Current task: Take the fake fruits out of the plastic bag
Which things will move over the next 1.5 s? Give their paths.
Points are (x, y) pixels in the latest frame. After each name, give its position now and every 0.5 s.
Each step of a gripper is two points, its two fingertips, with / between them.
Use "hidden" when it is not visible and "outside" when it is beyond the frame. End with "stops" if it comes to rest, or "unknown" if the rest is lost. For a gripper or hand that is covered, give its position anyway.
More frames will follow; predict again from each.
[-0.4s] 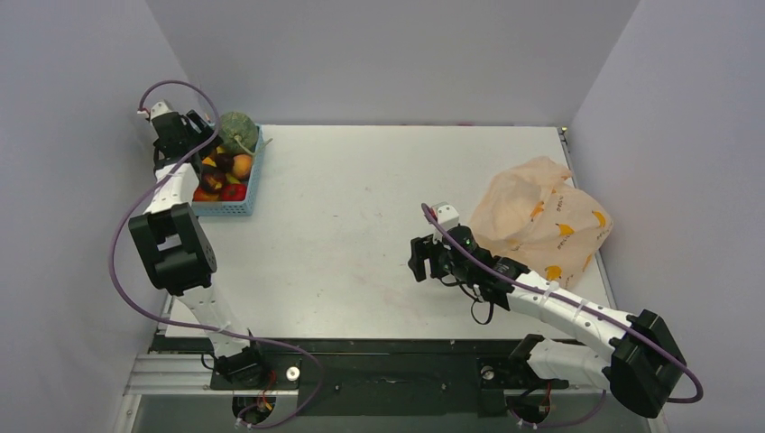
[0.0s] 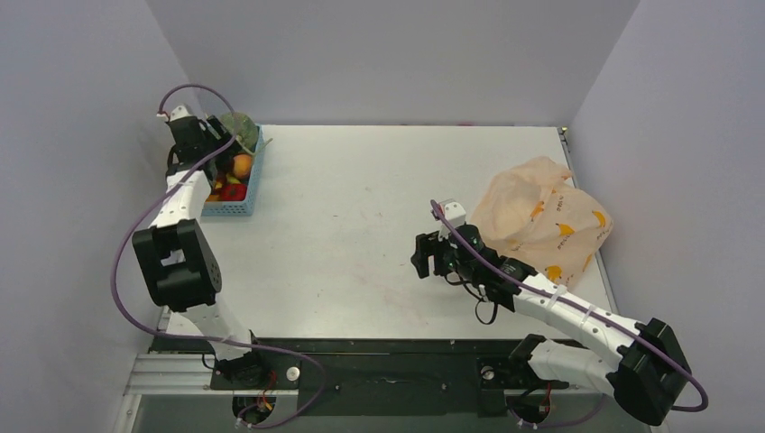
robot's left gripper: (216, 160)/(237, 143) (280, 176)/(308, 169) (248, 184)/(283, 182) (214, 195)/(253, 193)
robot's right gripper: (413, 258)/(437, 249) (438, 246)/(467, 242) (514, 224)/(553, 233) (587, 223)/(625, 242)

